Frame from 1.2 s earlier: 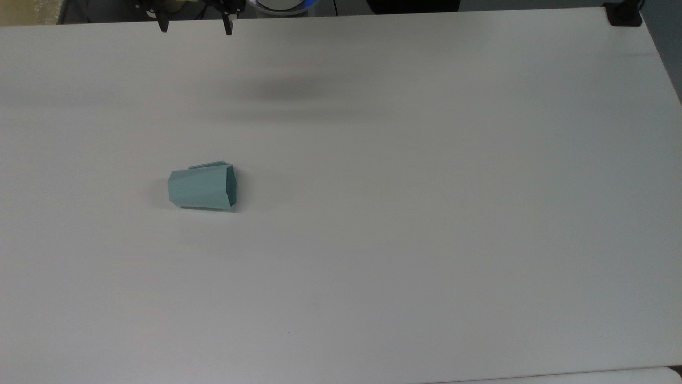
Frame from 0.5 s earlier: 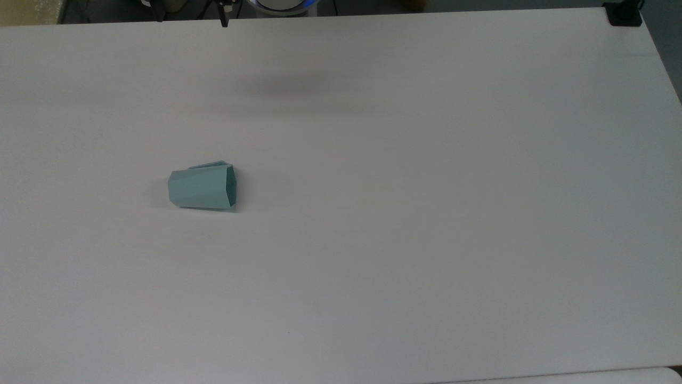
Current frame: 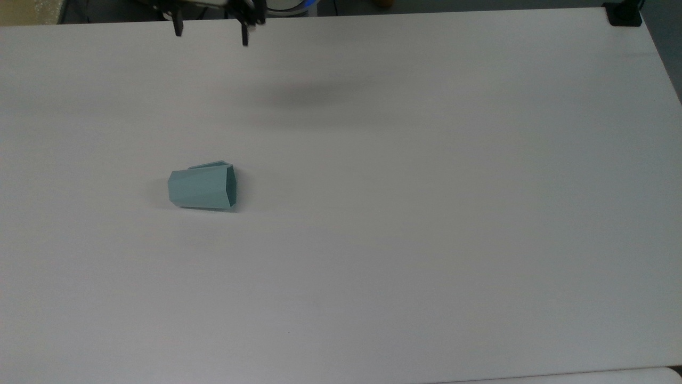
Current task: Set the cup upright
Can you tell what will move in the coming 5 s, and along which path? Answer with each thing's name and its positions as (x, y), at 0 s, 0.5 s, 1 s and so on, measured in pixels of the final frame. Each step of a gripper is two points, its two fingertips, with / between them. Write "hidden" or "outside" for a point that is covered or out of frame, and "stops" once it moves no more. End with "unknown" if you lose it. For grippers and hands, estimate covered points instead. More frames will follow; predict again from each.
teal hexagonal cup: (202, 187) (202, 187) (202, 187) (202, 187) (202, 187) (200, 186) (197, 186) (204, 173) (223, 144) (254, 118) (263, 127)
black robot gripper: (179, 35)/(245, 45) (231, 95)/(285, 116) (243, 137)/(281, 164) (224, 155)/(257, 179) (204, 160)/(237, 182) (194, 168)/(215, 183) (192, 177)/(198, 182) (191, 164)/(198, 168) (195, 133)/(202, 136) (230, 115)/(235, 112) (242, 125)/(246, 122)

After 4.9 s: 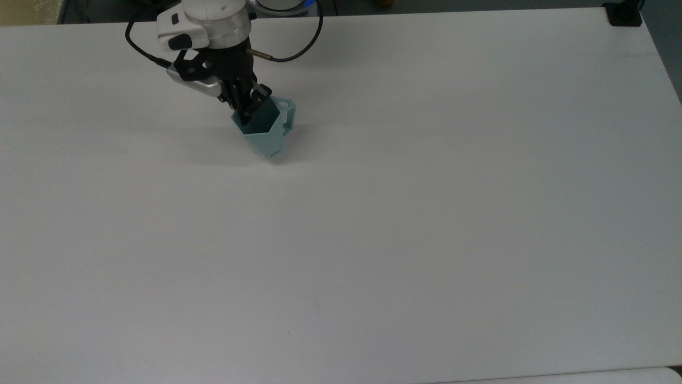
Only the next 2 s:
black robot gripper: (242, 124)/(246, 121) (244, 130)/(248, 126) (240, 130)/(252, 131) (221, 111)/(258, 127) (195, 74)/(248, 89)

